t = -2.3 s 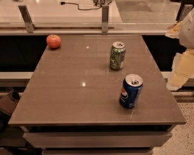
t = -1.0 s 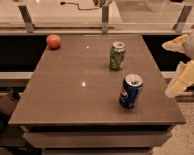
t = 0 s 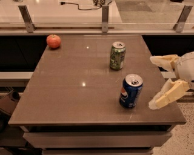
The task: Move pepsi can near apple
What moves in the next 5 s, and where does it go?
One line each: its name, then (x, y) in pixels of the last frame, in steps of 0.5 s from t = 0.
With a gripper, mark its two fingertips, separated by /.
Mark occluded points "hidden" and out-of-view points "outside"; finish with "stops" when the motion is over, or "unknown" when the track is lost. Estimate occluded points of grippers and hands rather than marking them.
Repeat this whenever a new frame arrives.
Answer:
blue pepsi can: (131, 91) (131, 91) (131, 91) (131, 91) (131, 91) (130, 91) (127, 82) (122, 68) (117, 54) (100, 29) (96, 19)
robot gripper with yellow fingers: (150, 106)/(151, 59) (140, 109)/(143, 63) (131, 111)/(135, 67) (126, 104)/(130, 72) (121, 97)/(125, 77) (121, 96)/(124, 77) (116, 86)/(121, 67) (111, 72)/(116, 52) (105, 58)/(111, 38) (87, 31)/(94, 14) (83, 20)/(90, 5)

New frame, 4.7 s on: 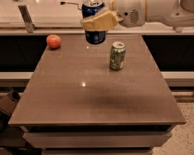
blue pepsi can: (94, 21) (96, 18) (97, 16) (97, 14) (97, 12) (91, 15) (88, 18) (82, 22) (78, 26) (74, 30) (71, 33)
robot gripper with yellow fingers: (81, 23)/(89, 7) (83, 19)/(91, 4) (85, 16)/(92, 2) (85, 12)/(92, 1) (86, 9)/(92, 0) (82, 14)/(87, 4) (78, 17)/(83, 8) (73, 21)/(78, 12) (69, 26)/(73, 17) (66, 30)/(69, 21) (63, 32)/(67, 24)

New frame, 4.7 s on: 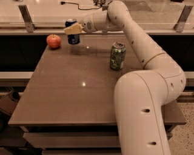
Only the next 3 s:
blue pepsi can: (72, 32) (71, 34) (70, 35) (70, 37) (69, 37) (69, 38) (68, 39)
robot gripper with yellow fingers: (64, 31)/(68, 23) (63, 33)/(66, 25) (62, 35)/(66, 27) (61, 36)/(65, 28) (61, 36)/(65, 28) (60, 37)/(64, 28) (57, 40)/(63, 28)

